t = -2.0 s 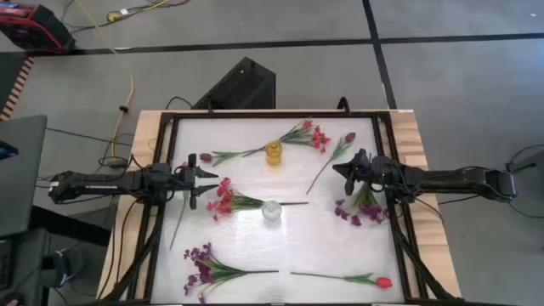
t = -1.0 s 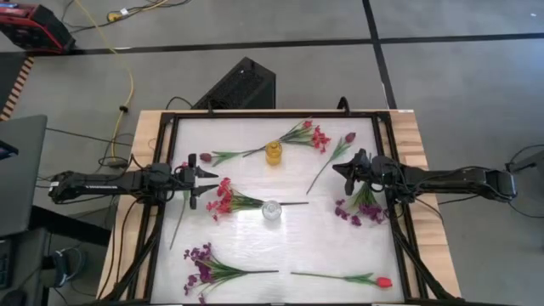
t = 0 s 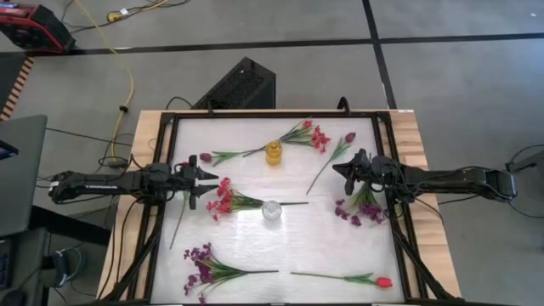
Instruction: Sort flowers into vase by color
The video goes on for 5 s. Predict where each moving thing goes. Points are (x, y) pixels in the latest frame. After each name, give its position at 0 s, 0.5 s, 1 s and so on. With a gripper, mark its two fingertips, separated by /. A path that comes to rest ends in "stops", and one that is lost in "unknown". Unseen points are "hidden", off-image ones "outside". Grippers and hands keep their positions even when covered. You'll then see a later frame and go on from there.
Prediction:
purple flower bunch: (362, 201) (362, 201) (362, 201) (362, 201) (362, 201) (362, 201) (343, 189) (320, 174) (301, 152) (289, 119) (282, 108)
robot's left gripper: (219, 178)/(219, 185) (218, 171)/(218, 179) (232, 166)/(234, 174) (236, 158)/(237, 167) (235, 156)/(237, 164) (235, 156)/(237, 164) stops
robot's right gripper: (332, 168)/(333, 166) (332, 166)/(332, 165) (334, 152)/(334, 150) (360, 163)/(357, 157) (375, 175)/(364, 170) (370, 188)/(359, 184) (366, 191)/(360, 189) (338, 174)/(337, 174) (304, 133)/(304, 133) (284, 119)/(284, 118) (278, 120)/(278, 119)

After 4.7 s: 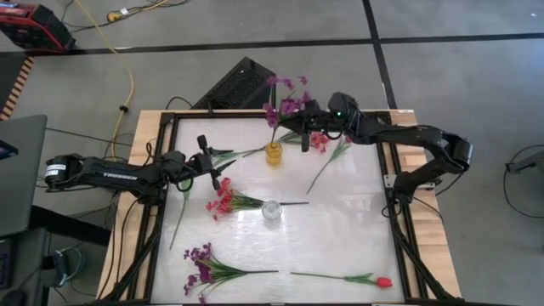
purple flower bunch: (284, 105) (281, 110) (278, 114) (282, 126) (284, 134) stops
purple flower bunch: (219, 272) (219, 272) (219, 272) (219, 272) (219, 272) (219, 272) (219, 272) (219, 272) (219, 272) (220, 270) (221, 261)
robot's left gripper: (234, 152)/(236, 160) (234, 152)/(236, 160) (234, 152)/(236, 160) (233, 152)/(236, 160) (233, 151)/(236, 159) (231, 149)/(234, 157) (237, 162)/(238, 171) (231, 179)/(231, 187) (222, 191)/(221, 199) (221, 195)/(220, 203) (221, 195)/(220, 203)
robot's right gripper: (278, 122)/(278, 121) (278, 120)/(279, 120) (274, 129)/(274, 128) (280, 136)/(282, 128) (300, 153)/(301, 140) (302, 193)/(300, 179) (280, 234)/(278, 217) (251, 264)/(249, 245) (238, 272)/(239, 254) (238, 279)/(239, 262) (240, 282)/(242, 265)

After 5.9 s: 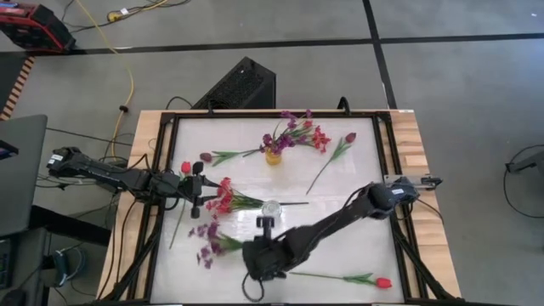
purple flower bunch: (284, 135) (284, 135) (284, 135) (284, 135) (284, 135) (281, 137) (275, 138) (270, 138) (269, 138) stops
purple flower bunch: (224, 245) (247, 202) (271, 160) (306, 81) (313, 55) (296, 70) (282, 86) (273, 93) (269, 96) (267, 99) (264, 102)
robot's left gripper: (222, 187)/(222, 196) (225, 186)/(224, 195) (231, 182)/(231, 191) (236, 174)/(237, 182) (235, 171)/(237, 179) (234, 163)/(236, 171) (234, 157)/(236, 165) stops
robot's right gripper: (253, 246)/(253, 245) (264, 203)/(265, 202) (270, 174)/(271, 173) (306, 97)/(306, 97) (310, 74)/(310, 74) (289, 95)/(289, 94) (280, 107)/(280, 107) (272, 114)/(273, 113) (271, 114)/(272, 114) (270, 117)/(271, 117) (263, 123)/(263, 122)

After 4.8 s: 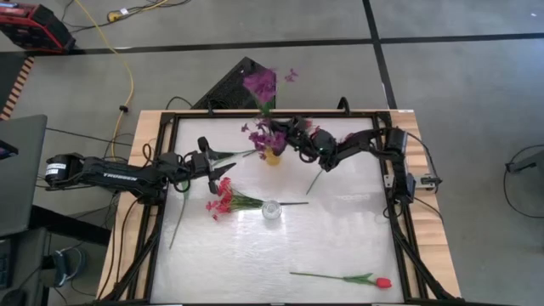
purple flower bunch: (265, 100) (261, 105) (257, 109) (254, 114) (250, 118) (254, 111) (258, 107) (259, 106) (264, 106) (269, 108) (273, 109)
robot's left gripper: (234, 155)/(236, 163) (234, 157)/(236, 165) (235, 157)/(237, 165) (235, 157)/(237, 165) (233, 153)/(236, 161) (235, 147)/(238, 155) (231, 135)/(235, 142) (241, 116)/(246, 121) (261, 106)/(264, 113) (263, 115)/(264, 123) (244, 111)/(246, 120)
robot's right gripper: (266, 121)/(267, 120) (263, 122)/(263, 122) (263, 127)/(264, 127) (260, 135)/(261, 132) (259, 139)/(261, 130) (261, 136)/(264, 126) (282, 141)/(285, 130) (296, 136)/(299, 124) (306, 138)/(309, 126) (305, 139)/(308, 127) (293, 116)/(296, 112)

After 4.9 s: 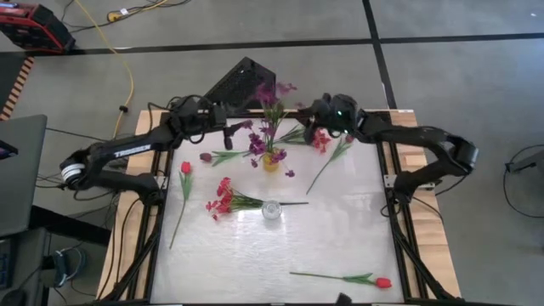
purple flower bunch: (272, 110) (275, 109) (273, 118) (272, 124) stops
dark purple tulip: (335, 156) (335, 156) (335, 156) (335, 156) (335, 156) (335, 156) (335, 156) (335, 156) (335, 156) (328, 148) (317, 135)
robot's left gripper: (248, 112)/(250, 120) (239, 114)/(241, 122) (238, 126)/(240, 134) (230, 130)/(232, 137) (220, 139)/(223, 146) (225, 146)/(228, 152) (233, 140)/(236, 146) (243, 138)/(245, 146) stops
robot's right gripper: (294, 118)/(297, 112) (280, 105)/(280, 105) (276, 122)/(276, 122) (288, 130)/(288, 129) (304, 155)/(303, 154) (312, 171)/(312, 169) (315, 160)/(316, 159) (317, 159)/(321, 158) (320, 168)/(331, 167) (323, 165)/(330, 164) (336, 145)/(336, 145)

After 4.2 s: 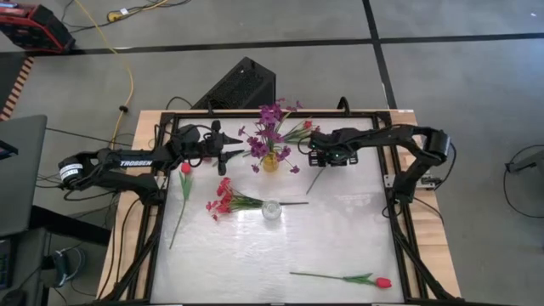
dark purple tulip: (335, 156) (324, 143) (312, 129) (301, 116) (299, 117) (293, 116) (291, 117) (285, 121) (278, 128) (277, 133) (284, 134)
robot's right gripper: (323, 165)/(333, 165) (326, 161)/(327, 161) (332, 123)/(332, 123) (296, 127)/(296, 127) (288, 127)/(288, 126) (284, 125)/(284, 125) (284, 125)/(284, 125) (277, 128)/(277, 128) (272, 137)/(272, 137) (270, 144)/(271, 142) (278, 144)/(279, 141)

